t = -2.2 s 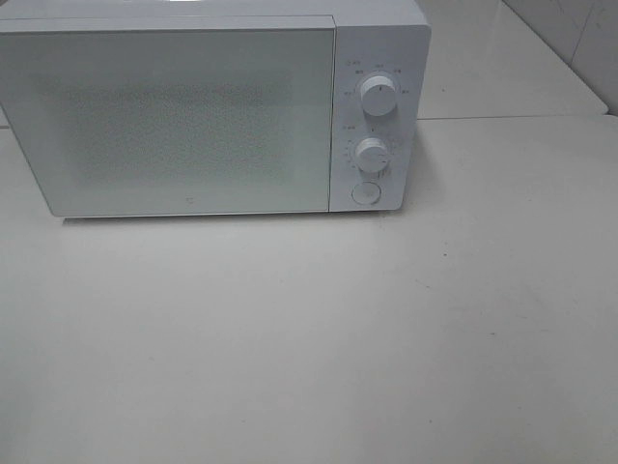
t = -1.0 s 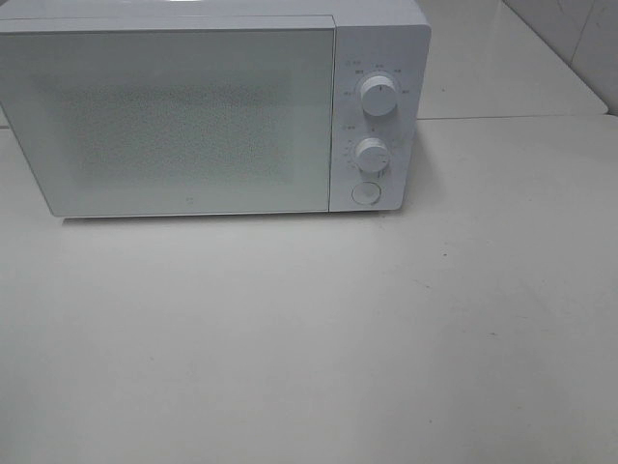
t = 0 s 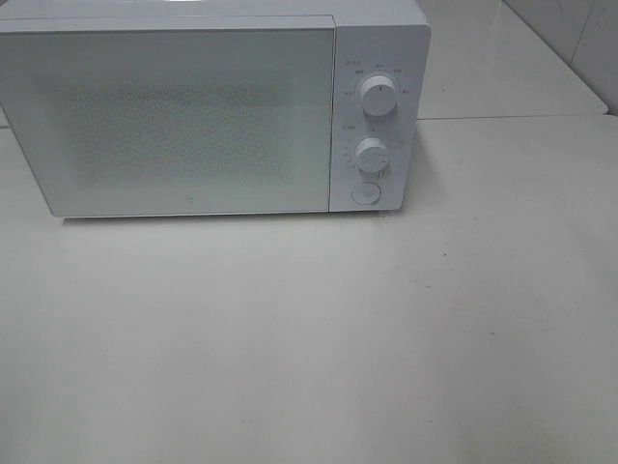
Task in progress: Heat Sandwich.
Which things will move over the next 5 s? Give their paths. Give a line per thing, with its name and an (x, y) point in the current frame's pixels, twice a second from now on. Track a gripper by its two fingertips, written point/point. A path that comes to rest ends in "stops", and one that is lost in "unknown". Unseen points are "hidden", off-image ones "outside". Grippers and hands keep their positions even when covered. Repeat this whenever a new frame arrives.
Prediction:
black robot gripper: outside outside (535, 126)/(540, 110) (469, 186)/(474, 172) (427, 208)/(431, 195) (399, 204)/(404, 193) (372, 200)/(378, 191) (363, 198)/(369, 190) (367, 196)/(373, 188) (364, 197)/(370, 189) (359, 198)/(365, 190)

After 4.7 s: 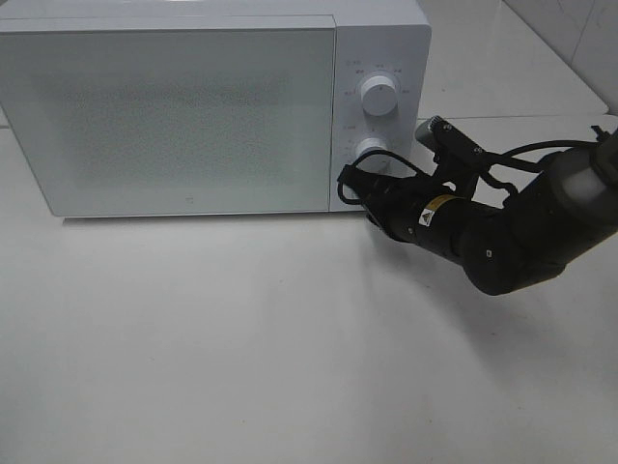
white microwave door: (176, 120) (176, 120) (176, 120) (176, 120) (176, 120) (137, 162) (87, 215) (48, 257) stops

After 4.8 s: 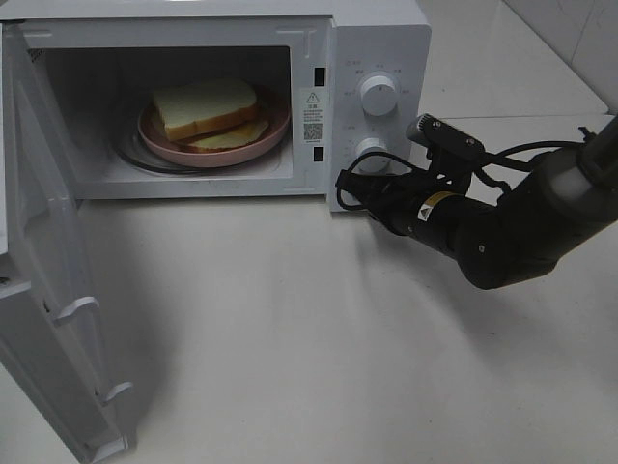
black robot gripper: (362, 197)/(368, 189) (371, 195)/(378, 188) (381, 193)/(387, 187) (393, 193)/(401, 190) (415, 202)/(430, 210) (434, 214)/(461, 231) (439, 239)/(489, 252) (439, 252)/(509, 264) (371, 227)/(432, 239) (271, 207)/(315, 213) (210, 195)/(245, 197)

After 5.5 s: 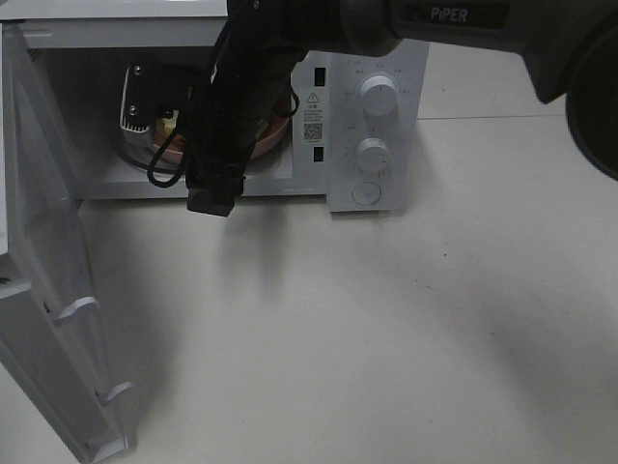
black robot gripper: (197, 191)/(227, 189) (211, 176)/(238, 168) (219, 166)/(241, 153) (226, 165)/(242, 147) (227, 166)/(239, 148) (228, 167)/(235, 150) (228, 166)/(231, 153) (224, 166)/(226, 155) (216, 162)/(217, 151) (209, 162)/(210, 151) (212, 166)/(213, 155)

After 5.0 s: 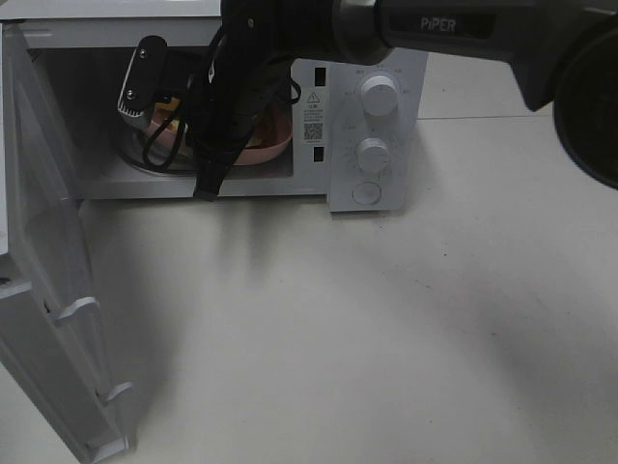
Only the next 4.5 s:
pink plate: (213, 122) (211, 125) (201, 123) (200, 140) (200, 157) (255, 177) (327, 204) (406, 234) (490, 228) (556, 208)
white bread sandwich: (208, 108) (205, 110) (193, 107) (192, 123) (191, 138) (244, 158) (315, 185) (393, 215) (477, 208) (550, 187)
black robot gripper: (212, 166)/(213, 155) (215, 171)/(216, 160) (221, 171)/(221, 159) (238, 182)/(236, 169) (254, 193)/(250, 179) (311, 206)/(306, 186) (386, 217)/(381, 191) (476, 234)/(468, 207) (550, 231)/(546, 205) (605, 222)/(603, 199)

